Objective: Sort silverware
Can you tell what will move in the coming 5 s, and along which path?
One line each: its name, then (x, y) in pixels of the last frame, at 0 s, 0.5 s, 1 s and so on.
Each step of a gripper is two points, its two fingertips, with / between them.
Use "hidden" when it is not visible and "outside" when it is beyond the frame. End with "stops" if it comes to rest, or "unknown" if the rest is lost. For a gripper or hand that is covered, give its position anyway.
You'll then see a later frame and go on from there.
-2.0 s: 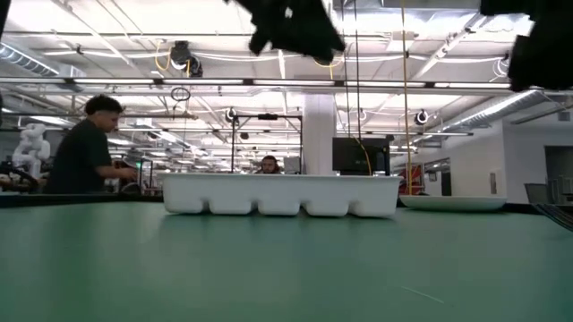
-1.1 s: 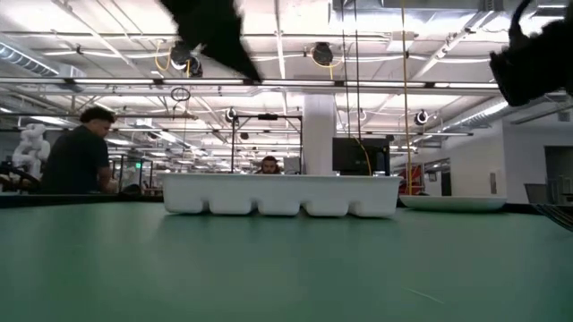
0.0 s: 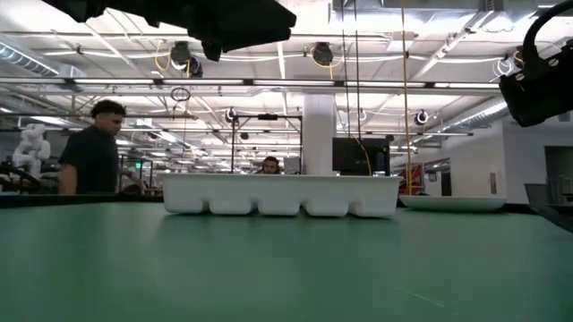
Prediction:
metal fork: (562, 220) (516, 169) (469, 119) (441, 117) (401, 112) (391, 109) (380, 105) (365, 99) (340, 85) (307, 123) (291, 147)
robot's left gripper: (291, 32)/(295, 20) (298, 50)/(306, 31) (345, 86)/(356, 65) (356, 107)/(368, 86) (350, 101)/(362, 81) (341, 89)/(352, 71) (342, 84)/(349, 73) (344, 83)/(344, 83) (324, 39)/(324, 38) (291, 114)/(291, 114) (294, 155)/(294, 155)
robot's right gripper: outside (517, 156)/(517, 156) (430, 110)/(430, 110) (400, 105)/(400, 105) (368, 94)/(368, 94) (359, 89)/(359, 89) (350, 81)/(350, 81) (349, 77)/(351, 79) (414, 47)/(415, 53) (436, 71)/(438, 72) (424, 56)/(426, 57)

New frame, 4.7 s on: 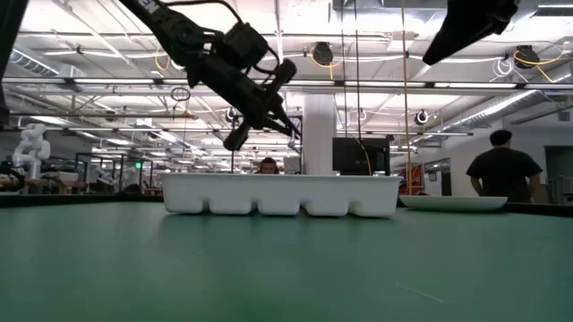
metal fork: (294, 138) (289, 154) (286, 164) hidden hidden hidden hidden hidden hidden hidden hidden
robot's left gripper: (299, 136)/(299, 136) (289, 159)/(289, 159) (289, 170)/(291, 168) (284, 172)/(292, 165) (285, 127)/(291, 120) (270, 23)/(275, 14) (232, 17)/(233, 6) outside (168, 1)/outside (171, 20)/(170, 18) (165, 28)/(165, 28)
robot's right gripper: (425, 62)/(427, 63) (425, 57)/(427, 58) (425, 57)/(427, 58) (425, 57)/(427, 58) (426, 58)/(428, 59) (433, 64)/(435, 66) (455, 41)/(450, 49) outside (425, 10)/(421, 19) (448, 34)/(442, 42) (462, 44)/(455, 52)

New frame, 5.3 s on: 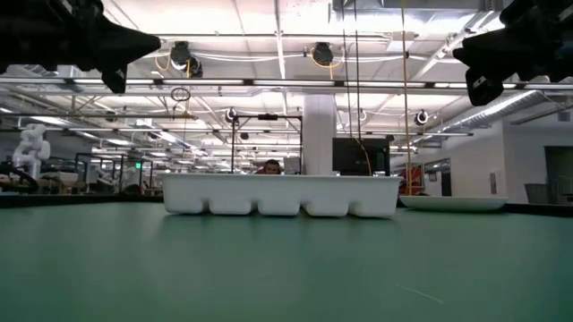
robot's left gripper: (161, 40)/(161, 40) (158, 55)/(158, 54) (155, 57)/(155, 57) (147, 71)/(147, 71) (148, 78)/(148, 78) stops
robot's right gripper: (460, 46)/(453, 53) (459, 65)/(453, 72) (465, 73)/(459, 79) stops

